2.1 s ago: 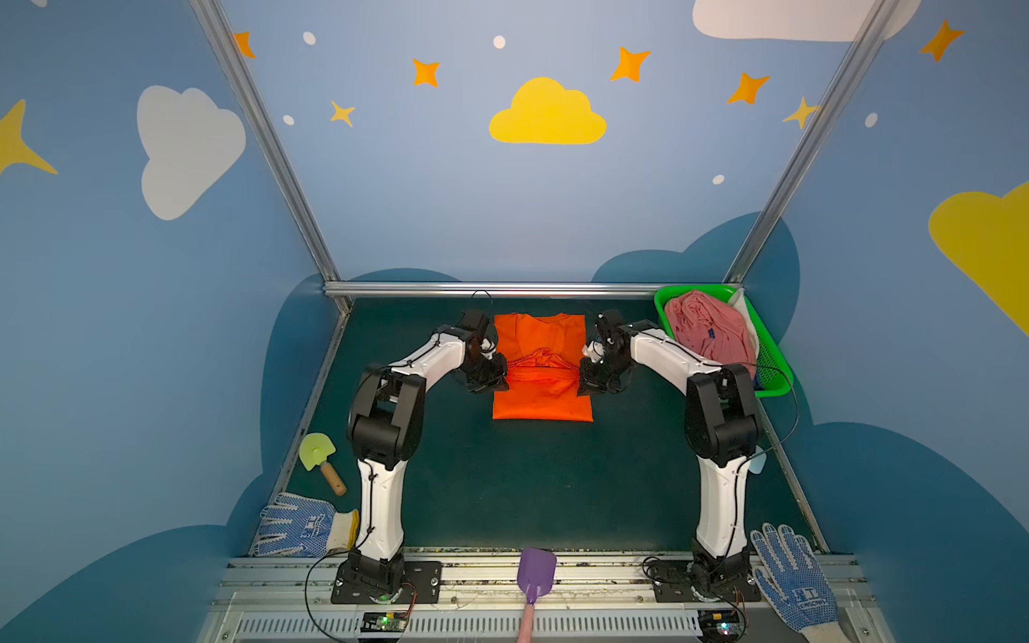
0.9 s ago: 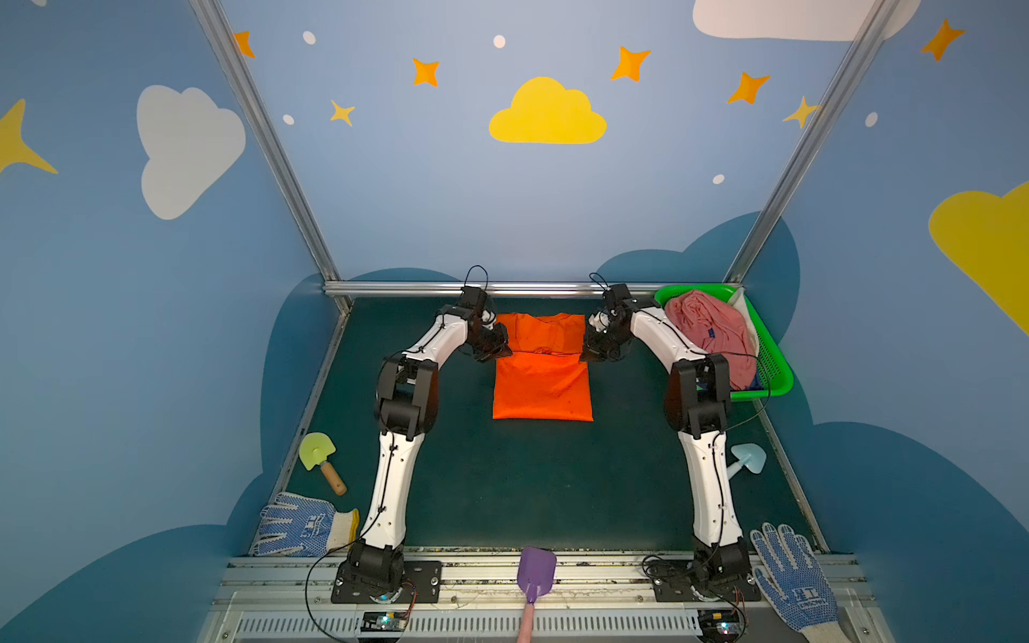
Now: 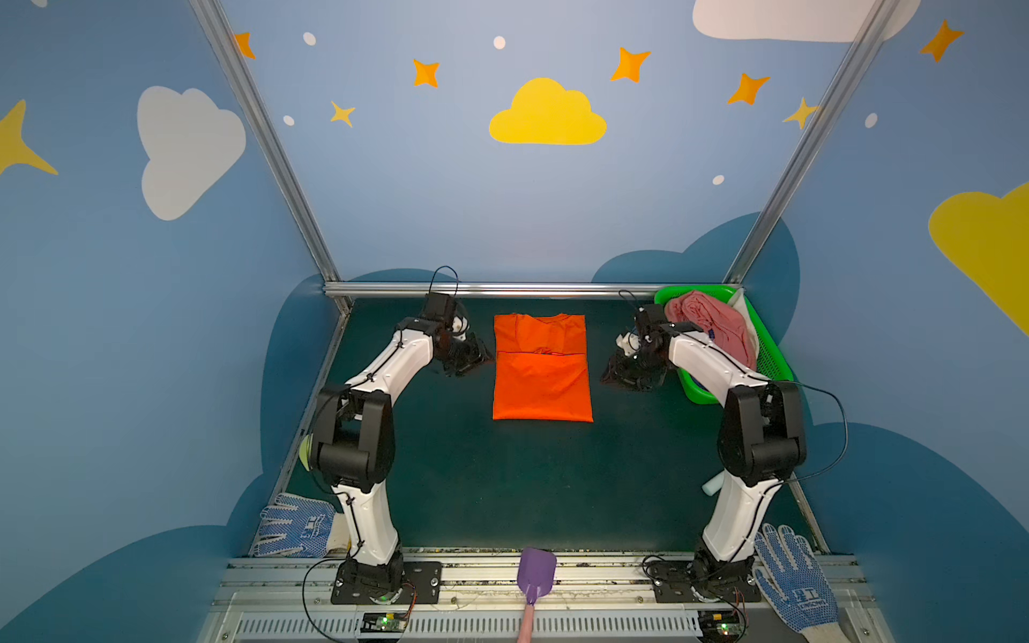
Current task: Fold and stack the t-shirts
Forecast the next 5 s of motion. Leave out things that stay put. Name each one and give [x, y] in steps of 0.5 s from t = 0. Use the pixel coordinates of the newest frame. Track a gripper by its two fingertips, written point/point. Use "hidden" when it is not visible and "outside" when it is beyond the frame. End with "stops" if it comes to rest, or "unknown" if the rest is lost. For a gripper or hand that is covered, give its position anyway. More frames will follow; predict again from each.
orange t-shirt: [542, 368] [542, 368] [542, 368] [542, 368] [541, 373] [538, 404] [537, 401] [535, 383] [534, 375] [532, 367] [527, 377]
robot's left gripper: [481, 366]/[494, 360] [487, 417]/[504, 409] [493, 412]/[504, 405] [499, 411]/[504, 408] [502, 412]/[502, 412] [495, 454]/[495, 454] [494, 437]/[494, 437] [493, 385]/[493, 385] [495, 358]/[495, 358] [494, 350]/[494, 350] [491, 395]/[491, 395]
robot's right gripper: [600, 381]/[612, 386] [587, 414]/[604, 422] [582, 412]/[596, 419] [583, 414]/[588, 417] [584, 419]/[584, 419] [591, 454]/[591, 454] [593, 442]/[593, 442] [588, 392]/[588, 392] [582, 360]/[583, 360] [578, 346]/[578, 346] [579, 395]/[579, 396]

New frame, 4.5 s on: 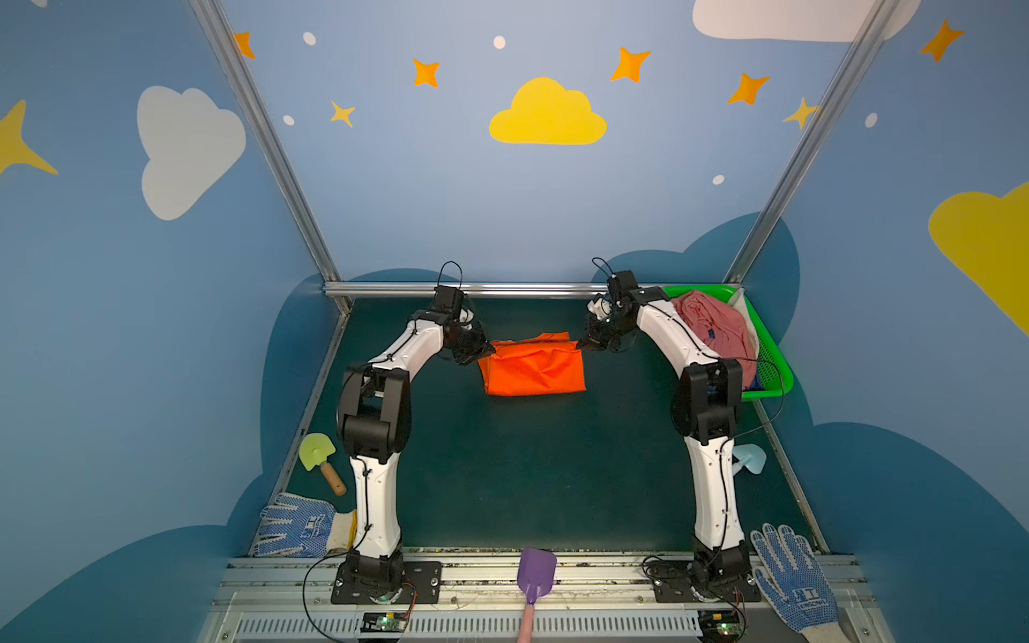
orange t-shirt: [532, 367] [527, 377] [523, 387] [522, 385] [523, 378] [523, 376] [523, 376] [523, 376] [524, 383] stops
robot's left gripper: [494, 350]/[494, 350] [491, 395]/[491, 395] [480, 423]/[480, 423] [475, 374]/[475, 373] [478, 358]/[480, 357] [476, 354]/[478, 353] [462, 350]/[474, 340] [517, 351]/[517, 351] [507, 354]/[507, 354] [503, 349]/[504, 349] [509, 384]/[509, 384]
robot's right gripper: [578, 346]/[578, 346] [579, 395]/[579, 396] [581, 417]/[581, 417] [566, 362]/[566, 362] [563, 349]/[563, 349] [559, 343]/[565, 347] [561, 337]/[575, 344] [541, 348]/[541, 348] [547, 393]/[547, 393] [543, 390]/[548, 392] [534, 372]/[534, 373]

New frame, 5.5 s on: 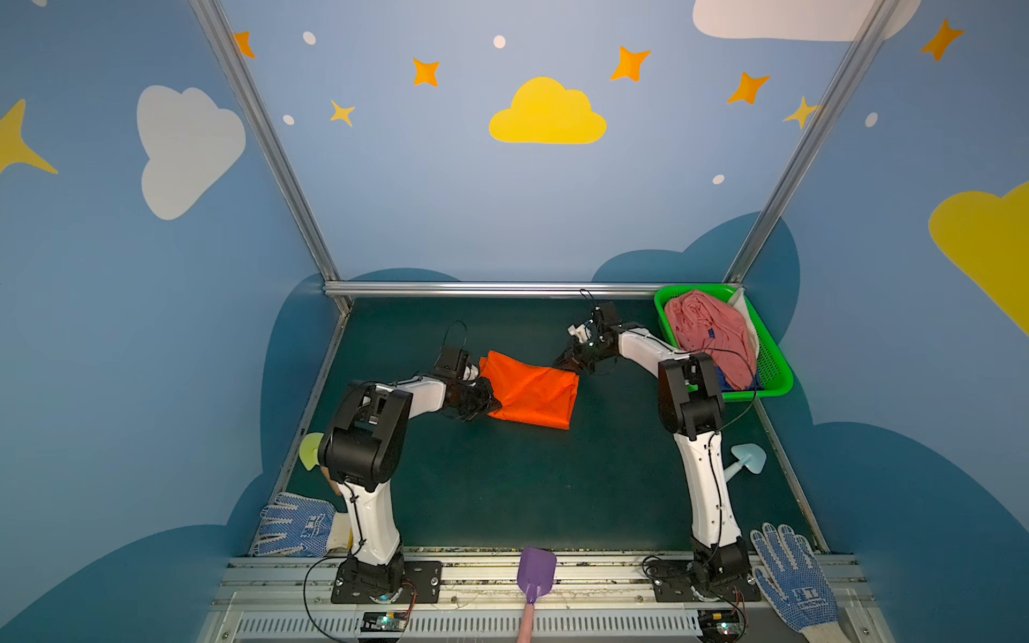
orange t-shirt: [529, 391] [524, 392] [523, 392] [523, 392] [527, 389] [511, 382] [462, 359] [431, 345] [408, 339] stops
robot's left gripper: [501, 405]/[501, 405] [491, 365]/[507, 357] [457, 365]/[481, 354] [469, 394]/[491, 382] [492, 390]/[504, 383] [487, 384]/[488, 383] [427, 358]/[428, 358] [396, 345]/[397, 344] [374, 343]/[376, 343] [361, 329]/[374, 325] [339, 324]/[370, 313]
robot's right gripper: [552, 365]/[552, 365] [554, 347]/[562, 354] [575, 368]/[593, 377] [558, 403]/[578, 414] [548, 391]/[565, 403] [551, 388]/[569, 400] [572, 387]/[592, 398] [574, 392]/[596, 403] [570, 397]/[594, 406] stops

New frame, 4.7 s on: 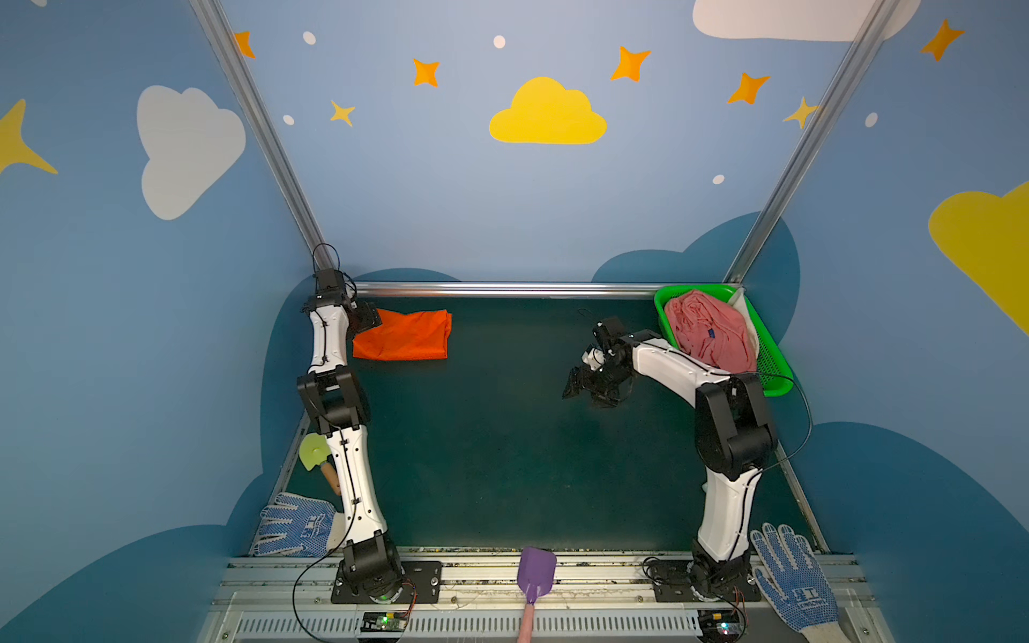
robot's left gripper: [350, 330]/[376, 322] [334, 311]/[368, 300] [373, 317]/[413, 316] [367, 315]/[413, 310] [372, 325]/[416, 318] [359, 369]/[402, 357] [381, 395]/[421, 390] [396, 393]/[434, 393] stops
robot's right gripper: [564, 397]/[588, 405] [566, 393]/[590, 400] [599, 382]/[626, 391] [644, 375]/[678, 385] [652, 386]/[688, 396] [670, 394]/[711, 403] [661, 393]/[700, 397] [650, 391]/[687, 391] stops

